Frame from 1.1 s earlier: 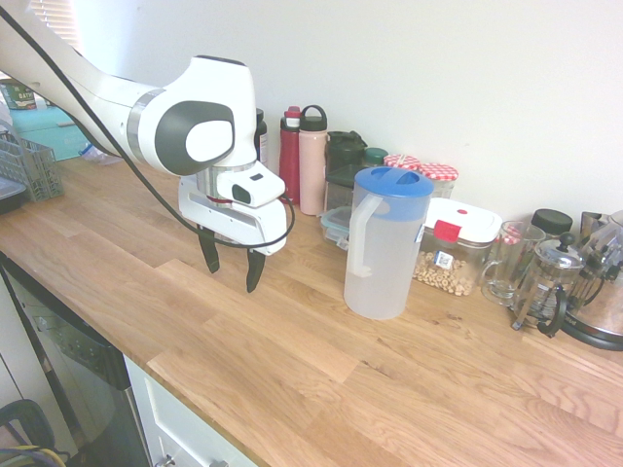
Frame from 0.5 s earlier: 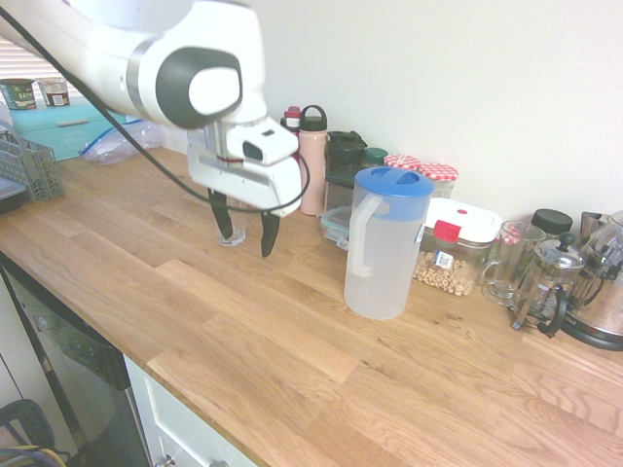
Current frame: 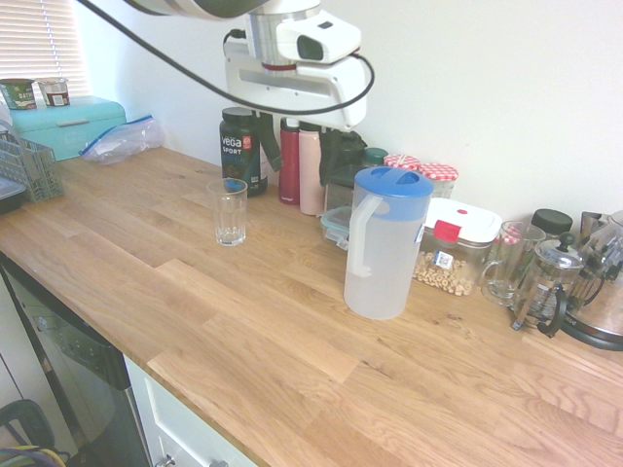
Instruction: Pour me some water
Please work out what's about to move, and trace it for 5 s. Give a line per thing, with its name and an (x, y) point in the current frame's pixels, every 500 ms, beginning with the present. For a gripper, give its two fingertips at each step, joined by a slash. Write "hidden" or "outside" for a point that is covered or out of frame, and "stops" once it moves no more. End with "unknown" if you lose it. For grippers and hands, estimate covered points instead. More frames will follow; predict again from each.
translucent pitcher with blue lid: (384, 242) (384, 242) (384, 242) (384, 242) (384, 242) (383, 242) (382, 235) (376, 216) (337, 204) (287, 198) (259, 201)
gripper: (322, 181)/(279, 168) (374, 202)/(328, 185) (386, 229)/(340, 211) (390, 235)/(345, 218) (380, 231)/(352, 220) (371, 227)/(361, 224) (371, 222)/(365, 220) (374, 192)/(368, 190) (326, 169)/(319, 168) (281, 155)/(274, 156) (263, 157)/(257, 159)

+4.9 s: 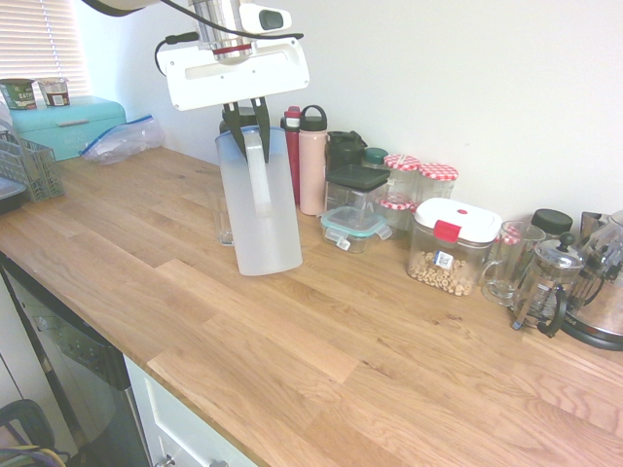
translucent pitcher with blue lid: (260, 200) (251, 206) (250, 204) (257, 204) (261, 203) (262, 196) (279, 178) (337, 181) (389, 200) (396, 208) (383, 221)
gripper: (263, 157)/(256, 159) (248, 160)/(242, 162) (250, 155)/(244, 157) (256, 157)/(250, 160) (256, 150)/(251, 152) (257, 146)/(251, 149) (291, 128)/(284, 129) (356, 148)/(349, 148) (387, 177)/(380, 176) (381, 190)/(376, 188) (362, 205)/(356, 203)

